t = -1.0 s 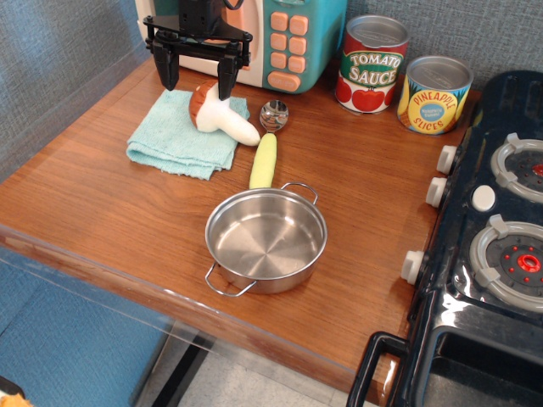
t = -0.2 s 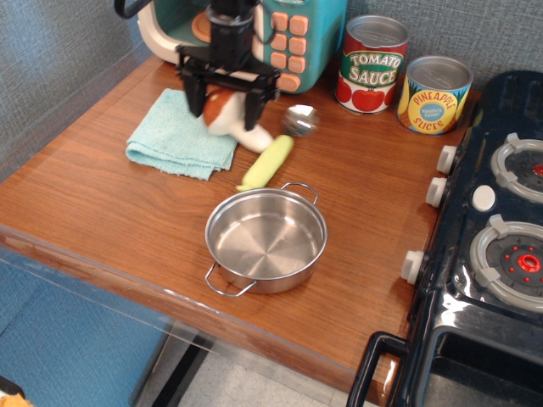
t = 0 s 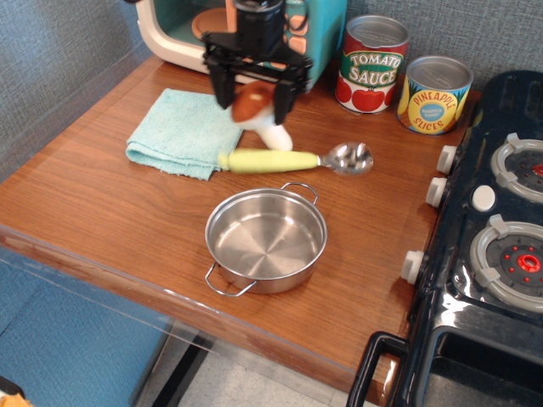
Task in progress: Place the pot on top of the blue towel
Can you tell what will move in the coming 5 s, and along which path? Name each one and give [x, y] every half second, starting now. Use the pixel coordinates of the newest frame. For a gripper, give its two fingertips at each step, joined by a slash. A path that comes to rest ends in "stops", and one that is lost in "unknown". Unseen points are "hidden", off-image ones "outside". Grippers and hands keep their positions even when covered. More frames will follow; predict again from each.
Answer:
steel pot: [266, 240] [265, 241] [265, 241] [266, 241] [274, 239] [246, 167] [217, 95] [176, 98] [136, 102] [158, 109] [180, 115]
plush mushroom: [260, 114] [253, 148] [263, 145] stops
black robot gripper: [225, 108]/[279, 124] [243, 125]/[299, 147] [259, 168]/[316, 201] [292, 228]/[339, 269] [305, 254]/[327, 273] [282, 180]/[301, 195] [260, 107]/[274, 117] [216, 111]/[229, 119] [172, 115]/[185, 120] [190, 125]/[207, 131] [208, 134]/[228, 142]

